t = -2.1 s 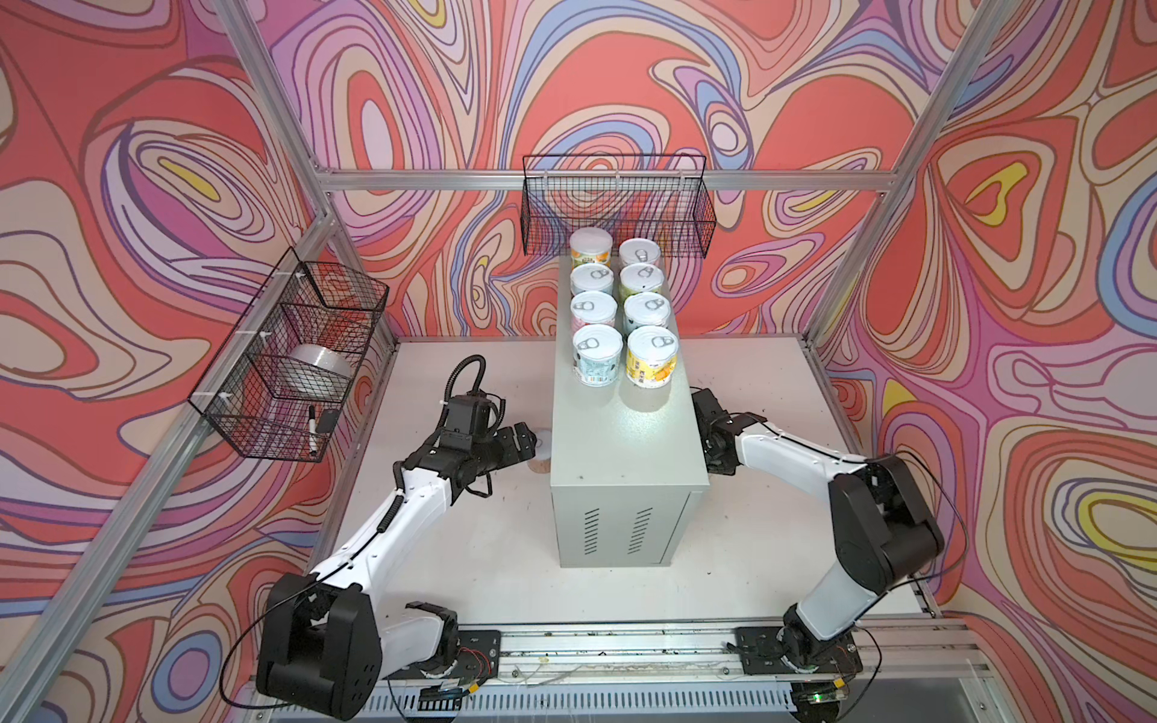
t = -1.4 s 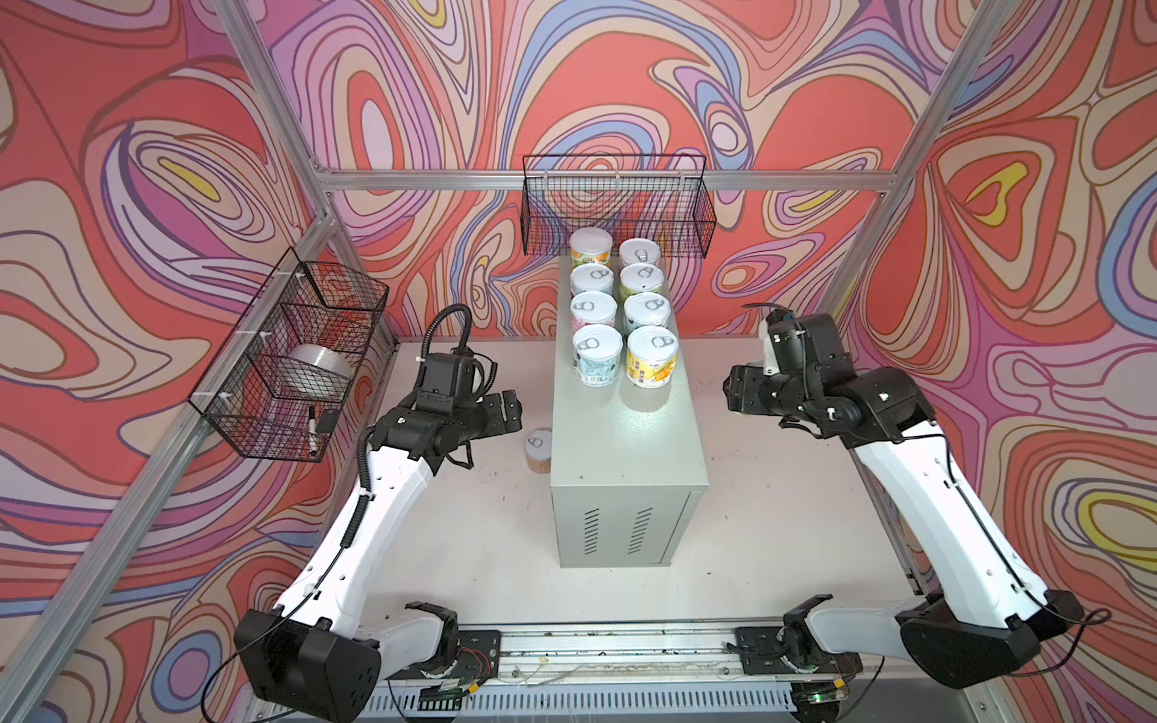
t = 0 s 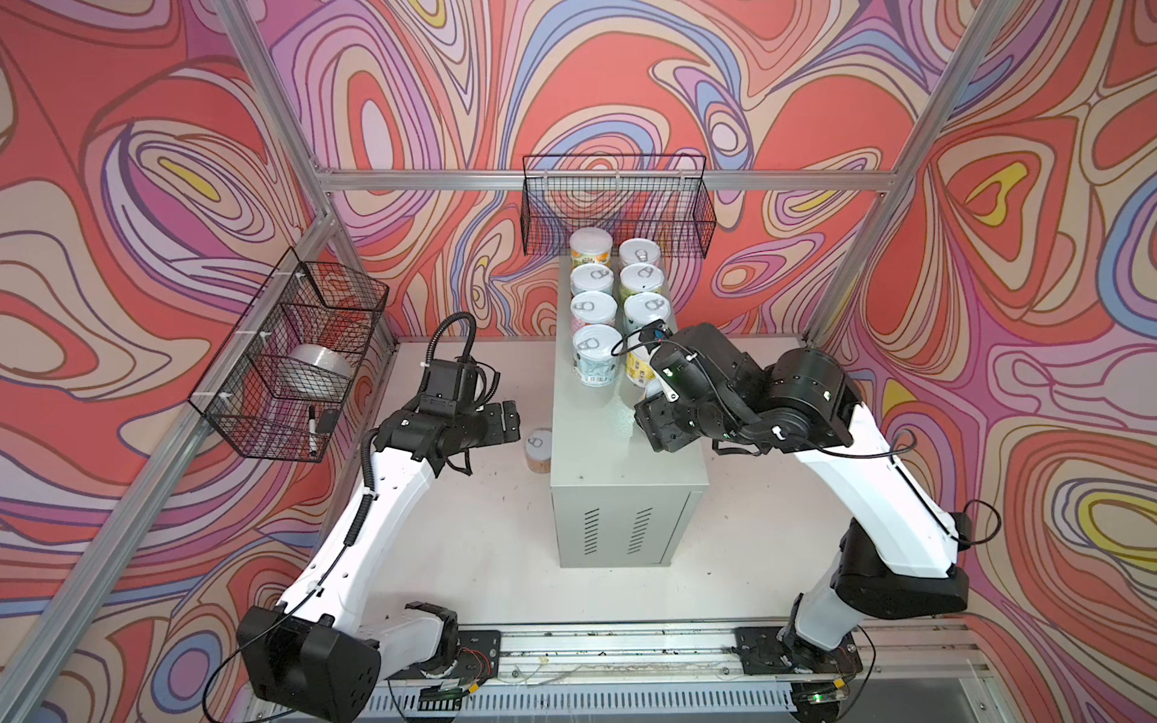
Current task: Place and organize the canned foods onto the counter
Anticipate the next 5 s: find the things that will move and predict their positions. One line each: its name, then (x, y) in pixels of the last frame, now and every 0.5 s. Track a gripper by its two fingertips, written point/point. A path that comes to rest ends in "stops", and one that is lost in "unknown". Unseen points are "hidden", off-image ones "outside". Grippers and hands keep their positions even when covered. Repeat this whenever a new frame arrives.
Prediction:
robot's right gripper: (640, 418)/(679, 397) (638, 418)/(678, 396) (639, 398)/(690, 375) (659, 414)/(689, 399) (662, 409)/(681, 400) (657, 400)/(676, 392) (654, 386)/(672, 379) (651, 377)/(667, 371) (642, 378)/(657, 372) (694, 357)/(705, 354) (715, 376)/(730, 373)

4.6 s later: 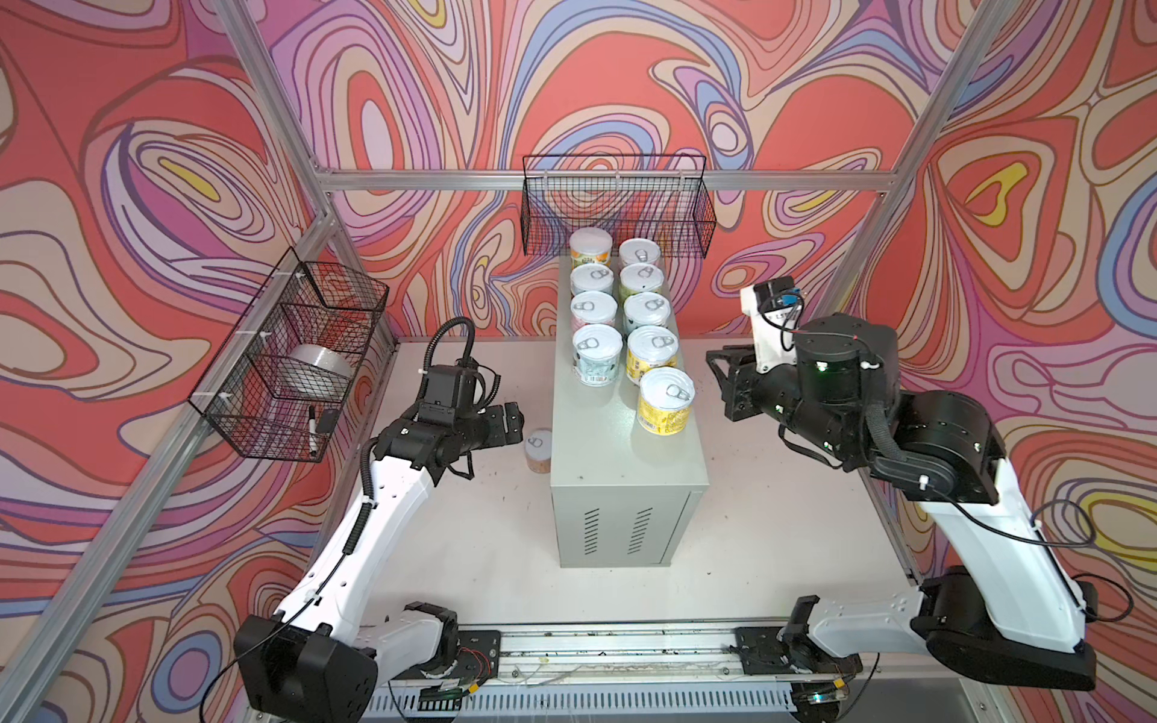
orange can: (539, 450) (539, 450) (539, 450) (539, 450) hidden hidden (539, 450) (539, 450) hidden (512, 457) hidden
robot's left gripper: (477, 426)/(521, 419) (478, 426)/(522, 419) (476, 426)/(521, 419) (481, 435)/(527, 428) (504, 461)/(546, 457) (516, 458)/(555, 455) (519, 446)/(556, 442) (519, 447)/(546, 443) (508, 458)/(537, 454) (480, 432)/(515, 431) (464, 378)/(505, 383)
robot's right gripper: (708, 356)/(719, 353) (709, 379)/(724, 376) (690, 382)/(704, 379) (728, 371)/(764, 371) (708, 375)/(741, 375) (705, 373)/(738, 374) (701, 372)/(733, 373) (699, 378)/(731, 379) (714, 376)/(747, 378) (768, 387)/(799, 397) (758, 407)/(787, 418)

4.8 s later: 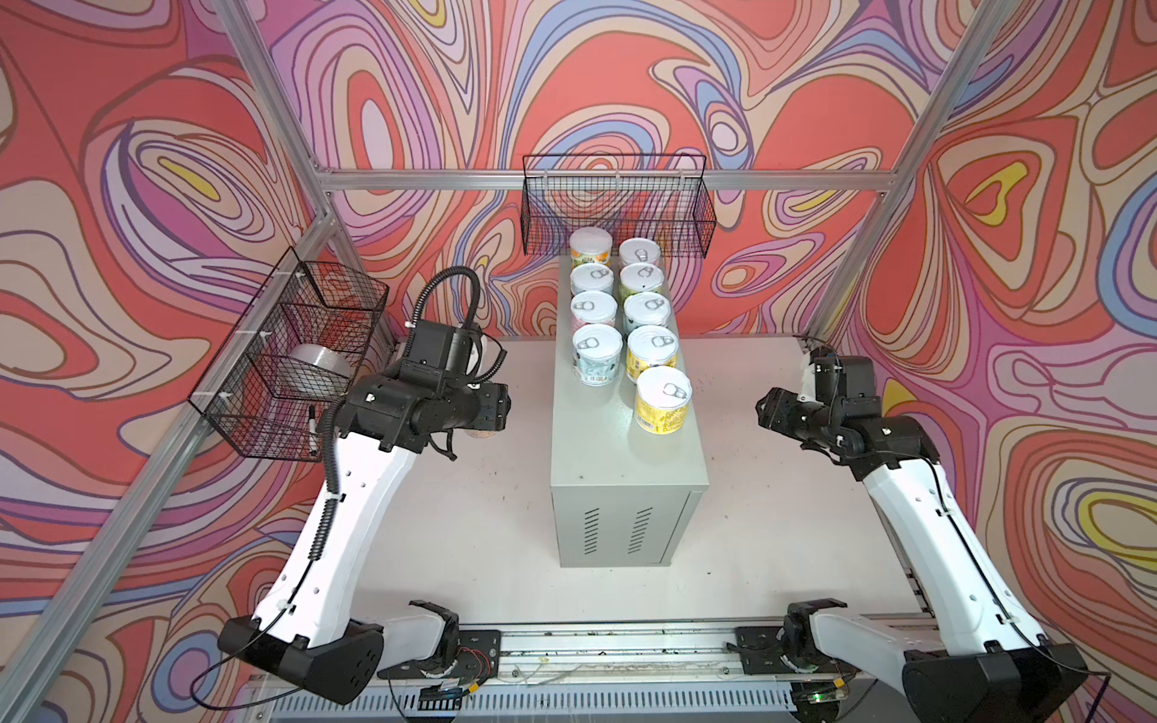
robot's left gripper: (468, 402)/(507, 405) (463, 375)/(504, 380) (502, 382)/(542, 396) (545, 390)/(583, 410) (584, 393)/(620, 415) (581, 378)/(633, 409) (560, 400)/(611, 431) (564, 411)/(601, 433) (569, 412)/(603, 432) stops
robot's right gripper: (758, 405)/(787, 416) (757, 409)/(785, 420) (755, 415)/(782, 425) (756, 407)/(781, 418) (753, 407)/(778, 418) (753, 404)/(776, 414) (749, 401)/(768, 411) (748, 399)/(762, 407) (744, 400)/(756, 407) stops

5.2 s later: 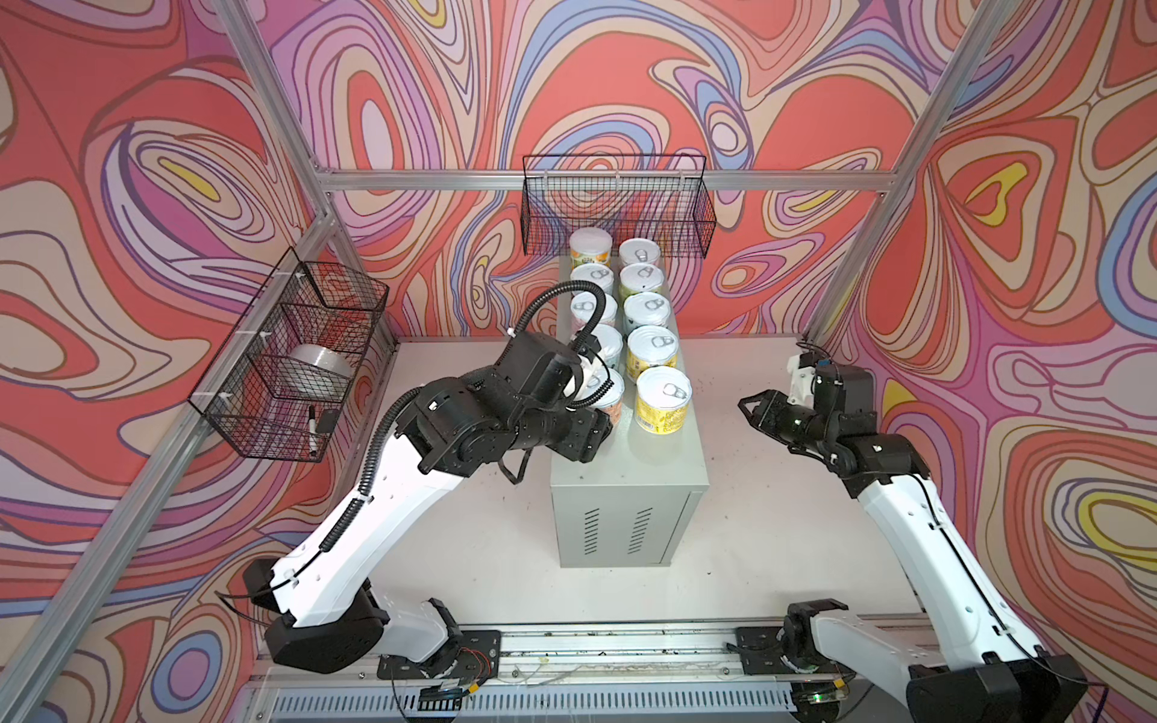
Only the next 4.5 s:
robot's left gripper: (572, 410)/(610, 430) (565, 408)/(614, 434) (480, 426)/(537, 442) (442, 439)/(489, 432) (423, 441)/(466, 432) (437, 445)/(480, 440) (440, 441)/(483, 437) stops
robot's right gripper: (740, 403)/(751, 409) (740, 402)/(751, 409) (723, 391)/(752, 406) (716, 394)/(755, 404) (709, 393)/(751, 396) (728, 432)/(769, 436) (729, 417)/(768, 419) stops

